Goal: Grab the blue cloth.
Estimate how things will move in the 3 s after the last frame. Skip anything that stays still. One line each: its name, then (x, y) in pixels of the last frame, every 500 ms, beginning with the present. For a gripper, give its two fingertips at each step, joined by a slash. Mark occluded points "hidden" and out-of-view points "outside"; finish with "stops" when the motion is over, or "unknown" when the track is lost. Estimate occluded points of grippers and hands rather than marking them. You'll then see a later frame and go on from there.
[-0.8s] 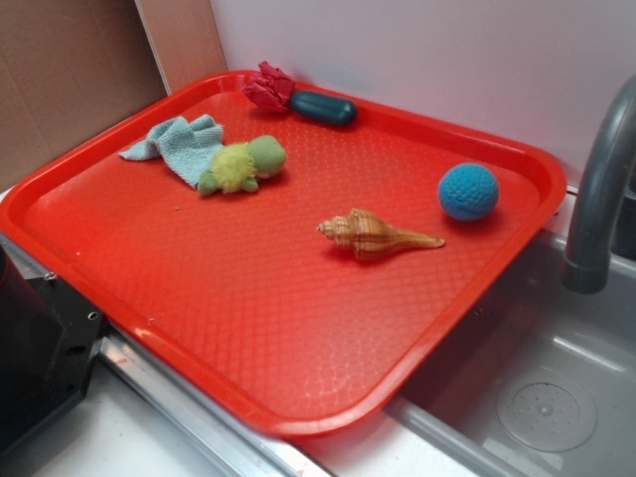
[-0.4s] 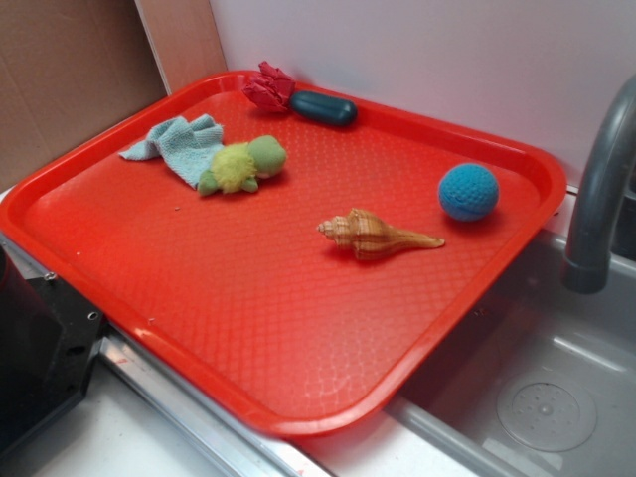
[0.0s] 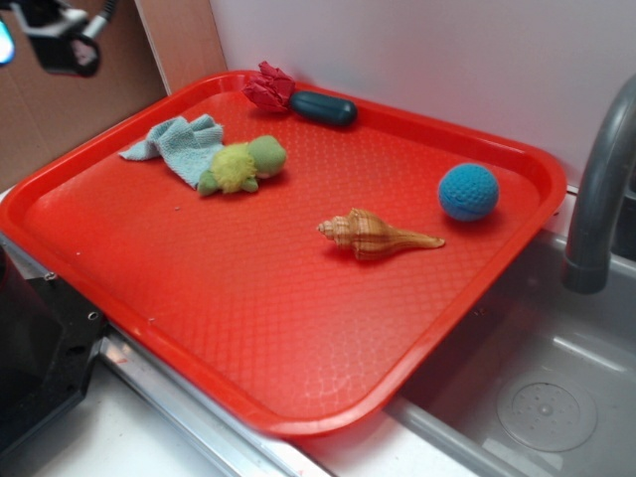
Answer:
light blue cloth: (181, 147) (181, 147) (181, 147) (178, 146) (174, 151) (138, 93) (102, 35)
black robot gripper: (4, 66)/(58, 74) (87, 117)/(145, 123) (150, 157)/(204, 162) (153, 159)/(197, 164) (152, 162)/(176, 169) (118, 98)/(139, 107) (84, 35)/(102, 46)

